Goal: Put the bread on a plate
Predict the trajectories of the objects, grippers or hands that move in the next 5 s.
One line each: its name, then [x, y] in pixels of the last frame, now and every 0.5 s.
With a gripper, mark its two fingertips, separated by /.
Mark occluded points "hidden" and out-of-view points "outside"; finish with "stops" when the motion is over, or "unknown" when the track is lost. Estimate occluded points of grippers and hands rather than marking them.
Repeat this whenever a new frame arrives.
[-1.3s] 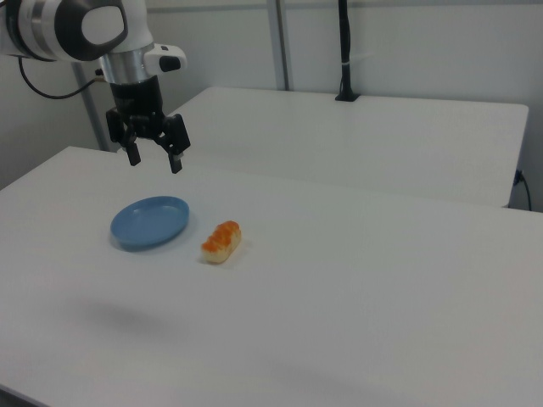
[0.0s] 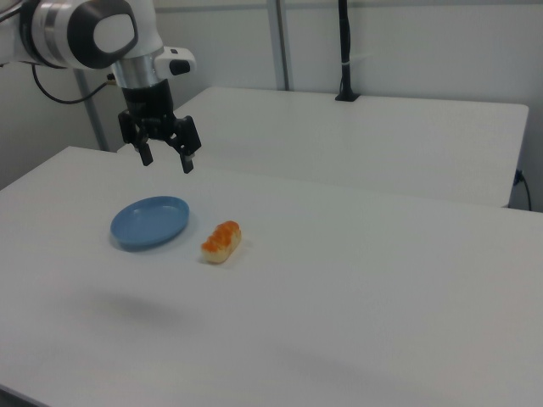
golden bread roll: [221, 242] [221, 242] [221, 242] [222, 242] [223, 242] [224, 242] [217, 234] [193, 217] [156, 208] [151, 216] [149, 221]
gripper: [189, 171]/[152, 165] [200, 175]/[164, 169] [212, 189]/[180, 183] [222, 224]/[191, 219] [239, 235]/[207, 231] [242, 243]/[213, 240] [234, 240]/[222, 238] [202, 215]/[191, 212] [166, 206]/[153, 204] [162, 220]/[143, 217] [167, 194]/[139, 189]

